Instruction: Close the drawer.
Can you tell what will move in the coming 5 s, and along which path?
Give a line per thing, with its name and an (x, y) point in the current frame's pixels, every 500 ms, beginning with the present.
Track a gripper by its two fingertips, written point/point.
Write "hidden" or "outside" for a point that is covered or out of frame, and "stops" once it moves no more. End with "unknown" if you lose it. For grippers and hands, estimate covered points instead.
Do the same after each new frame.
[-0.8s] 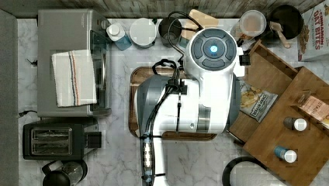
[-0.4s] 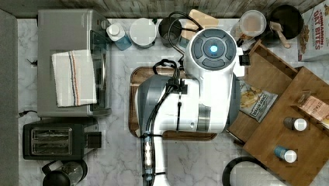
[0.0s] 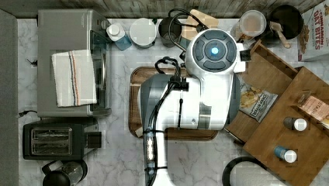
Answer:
wooden drawer: (255, 94) (255, 94) (255, 94) (255, 94) (255, 94) (256, 95) (260, 98) (268, 104) (279, 112) (287, 118) (289, 120)
bag of potato chips: (250, 99) (250, 99) (250, 99) (250, 99) (251, 99) (252, 99) (255, 103) (260, 107) hidden hidden hidden
gripper: (201, 72)/(196, 69) (201, 70)/(197, 68) (204, 66)/(201, 64) (212, 64)/(208, 61) (215, 61)/(211, 58) (218, 68)/(214, 66) (224, 67)/(220, 65) (241, 73)/(237, 72) (258, 83)/(254, 82) (268, 93)/(264, 90) (279, 99)/(275, 97)

